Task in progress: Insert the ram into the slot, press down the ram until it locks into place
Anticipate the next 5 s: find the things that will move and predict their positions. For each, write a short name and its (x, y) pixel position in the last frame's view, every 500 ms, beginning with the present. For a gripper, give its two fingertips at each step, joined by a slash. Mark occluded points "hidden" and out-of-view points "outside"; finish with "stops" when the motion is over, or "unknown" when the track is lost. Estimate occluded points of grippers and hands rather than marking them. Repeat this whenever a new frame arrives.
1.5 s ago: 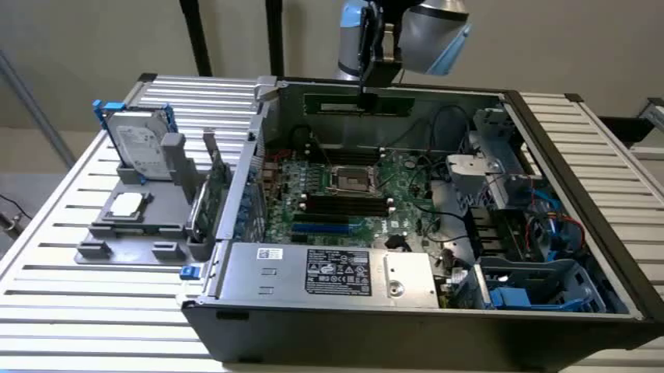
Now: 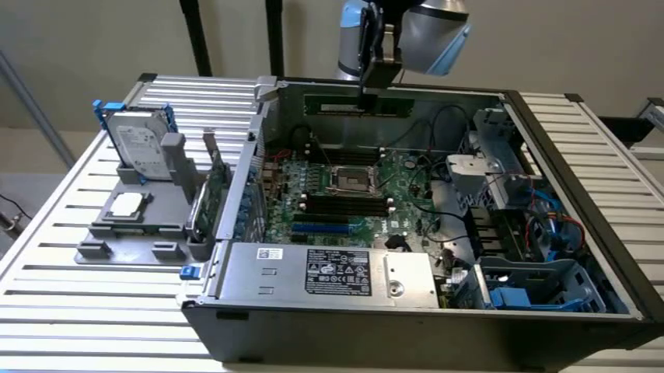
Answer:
green RAM stick: (358, 107) (357, 113) (357, 118) (356, 124) (355, 130) (354, 136) (354, 141) (355, 146) (356, 151) (357, 156) (357, 161)
gripper: (372, 96)/(372, 97) (370, 101)/(371, 102) (369, 107)/(369, 108) (368, 112)/(368, 114) (366, 118)/(367, 119) (365, 123)/(365, 124) (364, 128)/(365, 129) (365, 133)/(365, 134) (365, 138)/(365, 139) (365, 143)/(365, 144) (365, 148)/(365, 149)

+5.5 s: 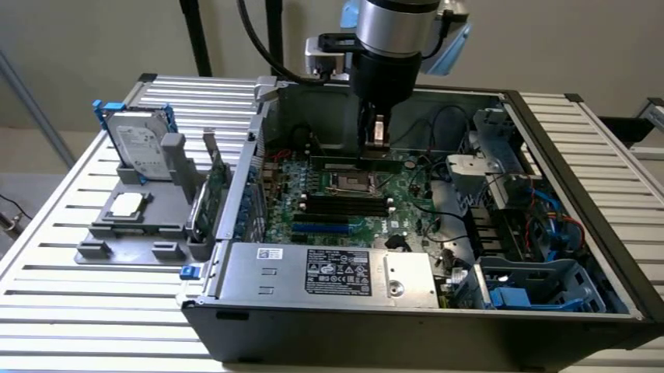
green RAM stick: (357, 166) (356, 170) (355, 175) (354, 179) (353, 184) (351, 188) (350, 192) (349, 195) (349, 197) stops
gripper: (364, 152)/(364, 154) (363, 157)/(363, 158) (362, 161)/(362, 162) (361, 165)/(361, 167) (360, 170)/(360, 171) (359, 174)/(359, 175) (357, 178)/(357, 179) (354, 181)/(354, 183) (352, 185)/(352, 186) stops

